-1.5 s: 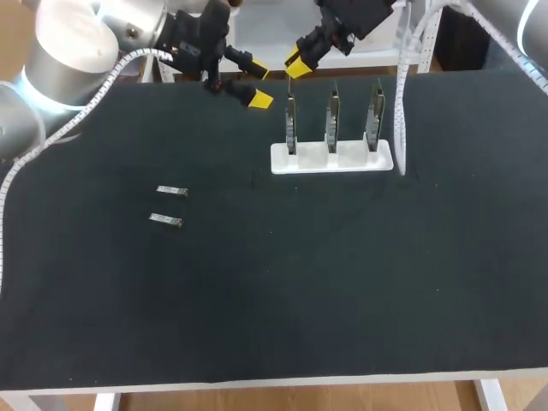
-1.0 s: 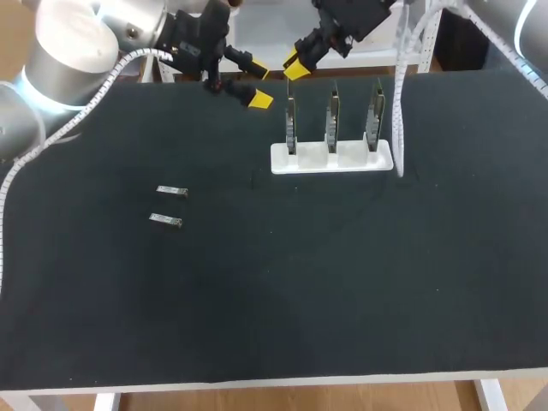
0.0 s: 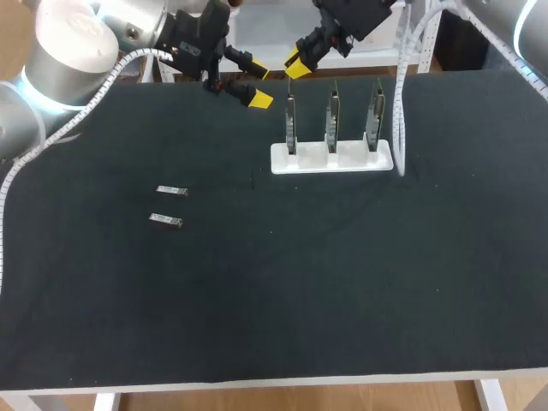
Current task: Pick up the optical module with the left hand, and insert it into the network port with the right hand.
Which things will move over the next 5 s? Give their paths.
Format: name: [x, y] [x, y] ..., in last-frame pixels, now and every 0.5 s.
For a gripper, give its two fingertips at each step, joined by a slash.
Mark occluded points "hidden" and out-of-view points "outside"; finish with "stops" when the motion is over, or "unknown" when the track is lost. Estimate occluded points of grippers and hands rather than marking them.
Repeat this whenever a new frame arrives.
silver optical module: [289, 79] [289, 79] [289, 79] [289, 80] [289, 82] [289, 84] [289, 89] [290, 95] stops
right gripper: [289, 74]/[287, 66] [289, 75]/[287, 66] [289, 75]/[286, 67] [289, 76]/[286, 68] [289, 79]/[285, 70] [289, 81]/[285, 73] [290, 85]/[286, 70] [292, 88]/[289, 61] [300, 86]/[295, 58] [306, 85]/[301, 64] [302, 79]/[300, 69]

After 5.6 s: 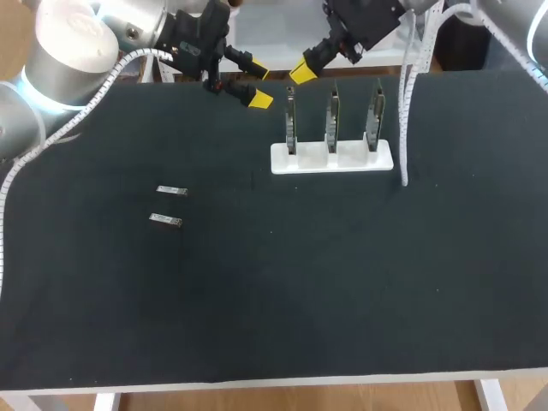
right gripper: [295, 80]/[293, 76] [290, 79]/[289, 75] [289, 82]/[287, 79] [287, 84]/[285, 80] [286, 86]/[284, 82] [290, 85]/[288, 81] [303, 73]/[301, 69] [332, 73]/[331, 69] [358, 80]/[356, 75] [365, 82]/[364, 78] [366, 82]/[365, 78]

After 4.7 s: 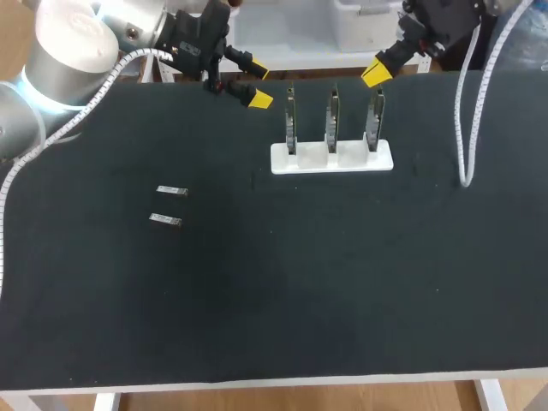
left gripper: [270, 104]/[266, 75] [270, 104]/[266, 75] [270, 104]/[266, 75] [270, 104]/[266, 75] [254, 116]/[255, 88] [229, 136]/[236, 108] [203, 156]/[217, 129] [194, 167]/[212, 138] [197, 171]/[218, 140] [196, 179]/[216, 148] [184, 184]/[200, 153]
right gripper: [366, 83]/[365, 79] [366, 81]/[365, 77] [364, 76]/[362, 72] [366, 82]/[360, 68] [368, 85]/[359, 65] stops

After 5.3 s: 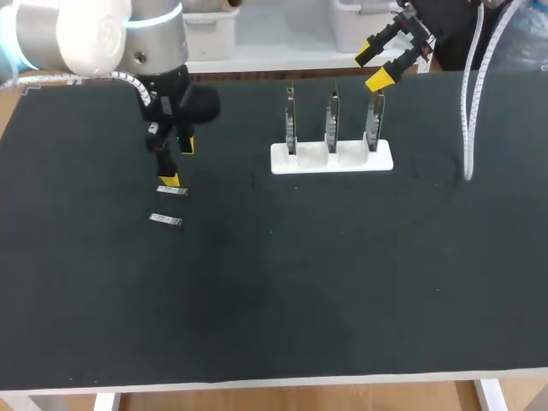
left gripper: [173, 186]/[188, 153] [175, 188]/[189, 156] [176, 191]/[191, 158] [172, 195]/[186, 161] [165, 200]/[177, 166] [164, 203]/[175, 169] [163, 202]/[172, 169] [165, 205]/[171, 172] [165, 207]/[172, 174] stops

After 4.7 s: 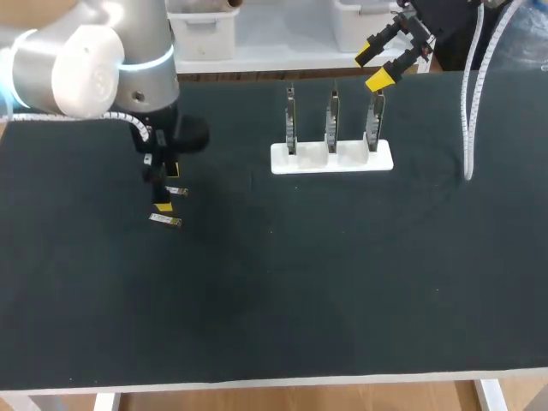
silver optical module: [172, 191] [172, 191] [172, 191] [172, 191] [172, 191] [170, 185] [162, 152] [153, 118] [159, 110] [179, 89] [195, 78]
left gripper: [166, 211]/[173, 176] [164, 211]/[172, 177] [162, 212]/[171, 178] [161, 211]/[169, 179] [161, 204]/[166, 184] [160, 193]/[162, 182] [153, 164]/[156, 152] [146, 134]/[150, 122] [153, 126]/[156, 114] [175, 107]/[177, 94] [194, 97]/[195, 85]

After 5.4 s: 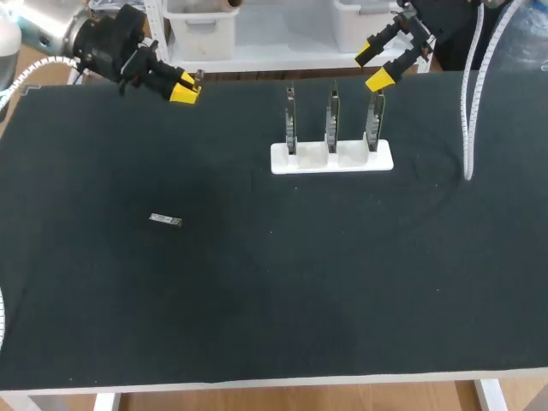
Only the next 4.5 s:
silver optical module: [198, 80] [204, 68] [240, 45] [262, 40] [263, 36] [277, 22] [293, 31] [307, 37] [315, 38] [318, 41]
left gripper: [196, 99]/[198, 87] [204, 87]/[205, 75] [240, 64]/[241, 51] [261, 59]/[262, 47] [263, 55]/[263, 43] [277, 42]/[277, 29] [295, 50]/[294, 38] [309, 56]/[308, 45] [318, 58]/[317, 46] [320, 60]/[319, 49]

